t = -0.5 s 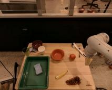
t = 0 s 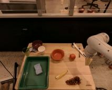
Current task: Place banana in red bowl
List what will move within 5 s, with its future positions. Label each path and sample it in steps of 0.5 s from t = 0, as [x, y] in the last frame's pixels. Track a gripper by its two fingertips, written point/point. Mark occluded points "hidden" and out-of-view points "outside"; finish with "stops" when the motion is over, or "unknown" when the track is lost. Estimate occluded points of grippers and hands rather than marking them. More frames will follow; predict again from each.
robot gripper: [87, 65]/[83, 55] [85, 67]/[81, 57] [84, 69]/[79, 58] [82, 70]/[78, 60] [80, 72]/[76, 61] [78, 74]/[74, 63] [76, 76]/[72, 64] [74, 78]/[70, 66] [72, 79]/[69, 67] [70, 81]/[67, 69] [70, 82]/[66, 70]

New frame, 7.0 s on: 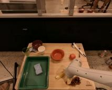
yellow banana: [61, 75] [61, 75] [61, 75] [61, 75] [62, 76] [62, 76] [63, 74] [63, 71] [63, 69] [64, 67] [64, 64]
robot gripper: [68, 84]/[63, 72] [66, 84]/[61, 72] [64, 84]/[60, 72] [63, 82]/[59, 73] [63, 80]/[61, 74] [63, 78]/[62, 75] [63, 76]/[62, 73] [64, 74]/[62, 71] [64, 71]/[62, 68] [64, 69]/[63, 66] [64, 67]/[63, 64]

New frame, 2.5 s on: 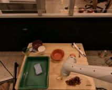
yellow banana: [62, 76] [63, 74] [63, 71] [63, 69] [64, 67] [64, 64] [64, 62] [64, 59] [65, 57] [65, 55] [65, 52]
robot gripper: [63, 78]/[62, 75] [63, 76]/[62, 73] [64, 74]/[62, 71] [64, 71]/[62, 68] [64, 69]/[63, 66] [64, 67]/[63, 64] [64, 64]/[63, 61] [64, 62]/[63, 59] [65, 59]/[63, 57] [65, 57]/[64, 54] [65, 55]/[64, 52]

